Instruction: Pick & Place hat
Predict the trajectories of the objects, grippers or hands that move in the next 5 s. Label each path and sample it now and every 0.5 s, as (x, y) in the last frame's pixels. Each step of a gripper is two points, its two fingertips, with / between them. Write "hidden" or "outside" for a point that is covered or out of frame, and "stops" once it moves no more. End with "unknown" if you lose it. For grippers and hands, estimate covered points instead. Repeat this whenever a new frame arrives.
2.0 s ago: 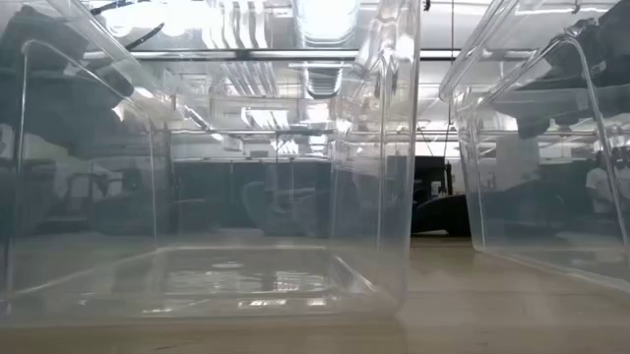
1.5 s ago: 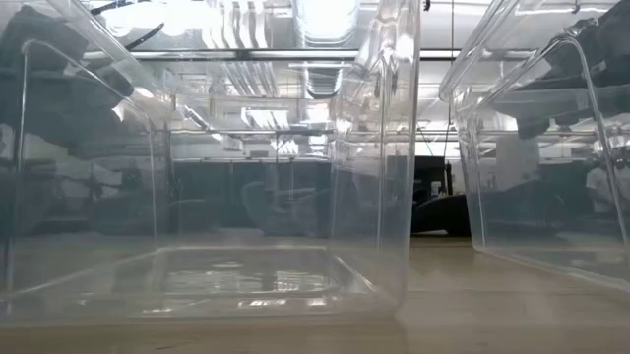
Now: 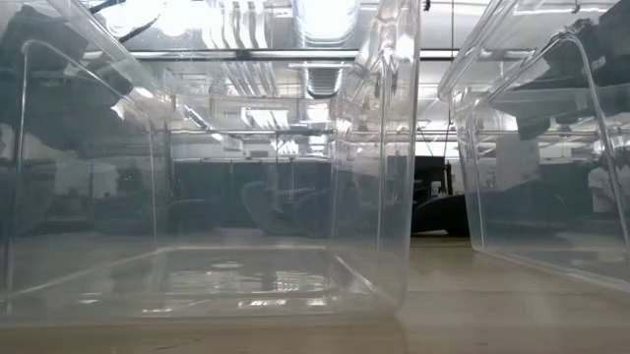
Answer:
left gripper: (167, 130)/(156, 132) (173, 127)/(162, 130) (178, 125)/(168, 128) (188, 92)/(179, 96) (190, 48)/(180, 54) (181, 114)/(163, 119) (182, 182)/(143, 182) (182, 200)/(142, 200) (181, 214)/(144, 214) (176, 208)/(153, 208) (171, 202)/(161, 202)
right gripper: (489, 98)/(497, 104) (490, 90)/(496, 97) (491, 82)/(496, 90) stops

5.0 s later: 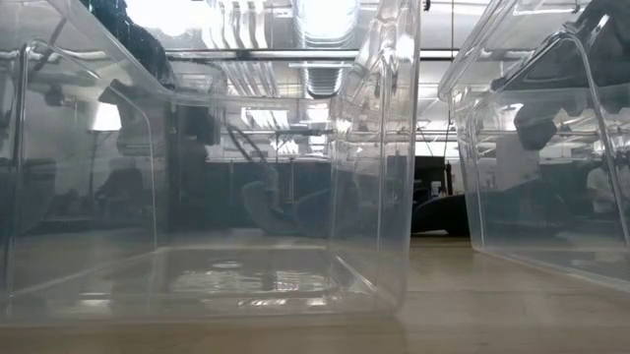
black baseball cap: (157, 202) (227, 154) (299, 48) (340, 15) hidden hidden hidden hidden hidden hidden hidden
left gripper: (171, 202)/(161, 202) (214, 130)/(205, 133) (262, 41)/(256, 47) outside outside outside outside outside outside outside outside
right gripper: (490, 82)/(495, 89) (493, 47)/(514, 87) (503, 22)/(512, 86) (500, 22)/(506, 83) outside outside outside outside outside outside outside

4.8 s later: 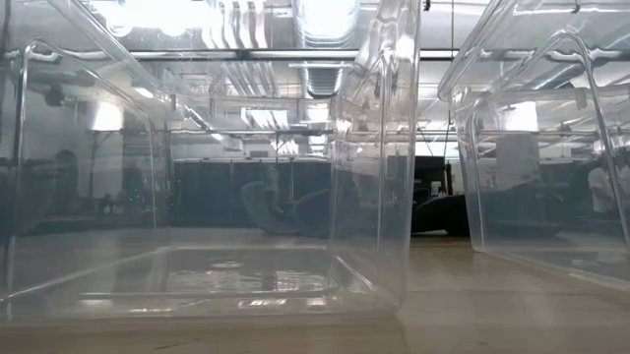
black baseball cap: hidden hidden hidden hidden hidden hidden hidden (537, 61) (542, 105) (551, 179) (551, 192)
right gripper: outside outside outside outside outside outside outside (576, 39)/(589, 43) (574, 32)/(603, 38) (571, 21)/(627, 29) outside

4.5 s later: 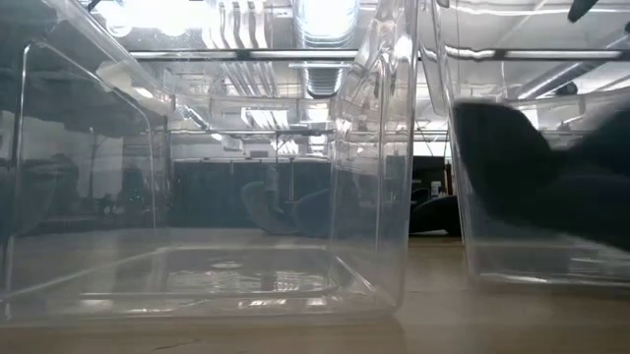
black baseball cap: (551, 179) (551, 192) (551, 206) stops
left gripper: (167, 119)/(156, 122) (167, 119)/(156, 122) (167, 119)/(156, 122) (167, 119)/(156, 122) (167, 119)/(156, 122) (167, 119)/(156, 122) (167, 117)/(156, 120) (167, 110)/(156, 113) (167, 104)/(156, 107) stops

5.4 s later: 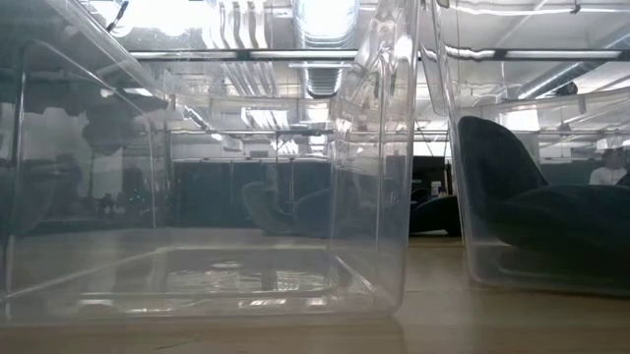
black baseball cap: (551, 208) (551, 208) (551, 208) (551, 208) (563, 183) (563, 197) (563, 197) (551, 200) (543, 202) stops
clear plastic bin: (535, 145) (535, 145) (535, 145) (535, 145) (553, 140) (552, 148) (552, 148) (540, 147) (533, 146) stops
right gripper: outside (447, 67)/(454, 65) (463, 112)/(471, 112) (467, 155)/(484, 155) (466, 174)/(502, 171) (457, 159)/(466, 158) (446, 177)/(454, 177) (443, 188)/(451, 188) (447, 188)/(460, 188) (451, 192)/(475, 192) (454, 198)/(489, 197)

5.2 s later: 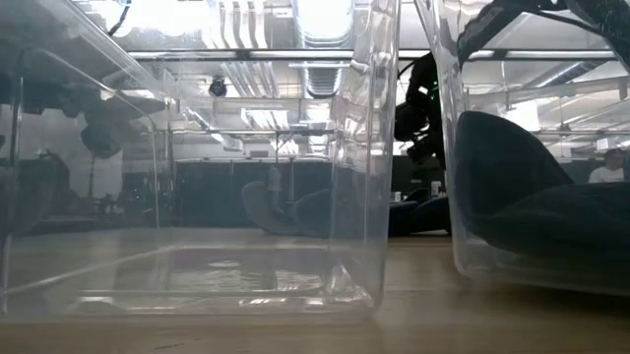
black baseball cap: (458, 213) (458, 213) (458, 213) (458, 213) (458, 213) (458, 211) (454, 197) (438, 157) (412, 103) (381, 69) (370, 65)
navy baseball cap: (358, 212) (358, 212) (358, 212) (358, 212) (358, 212) (365, 213) (376, 214) stops
left gripper: (166, 104)/(156, 107) (166, 104)/(156, 107) (166, 104)/(156, 107) (166, 104)/(156, 107) (166, 104)/(156, 107) (166, 104)/(156, 107) (166, 104)/(156, 107) (167, 85)/(161, 94) (169, 41)/(175, 63) (177, 18)/(182, 40) (254, 2)/(251, 21)
right gripper: (455, 201)/(494, 199) (459, 205)/(500, 203) (467, 210)/(502, 208) (468, 211)/(493, 210) (470, 212)/(484, 212) (469, 208)/(478, 208) (467, 182)/(476, 182) (459, 130)/(468, 130) (436, 80)/(444, 81) (390, 39)/(398, 41) (374, 29)/(382, 31)

